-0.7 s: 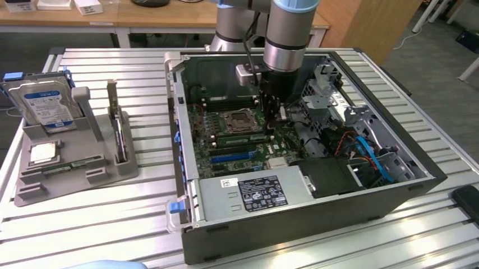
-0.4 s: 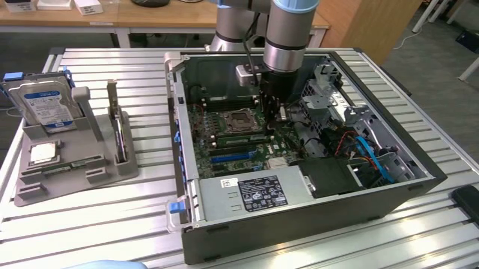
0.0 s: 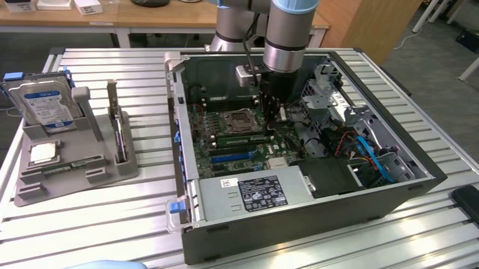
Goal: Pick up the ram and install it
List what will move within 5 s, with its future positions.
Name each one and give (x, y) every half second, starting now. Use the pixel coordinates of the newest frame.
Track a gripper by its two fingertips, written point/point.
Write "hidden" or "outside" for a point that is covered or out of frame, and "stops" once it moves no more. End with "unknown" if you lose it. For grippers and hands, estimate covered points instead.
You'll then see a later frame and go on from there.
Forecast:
gripper: (265, 135)/(265, 135) (266, 133)/(266, 133) (266, 131)/(266, 131) (261, 132)/(261, 132) (253, 132)/(253, 132) (244, 134)/(244, 134) (236, 135)/(236, 135) (232, 135)/(232, 135) stops

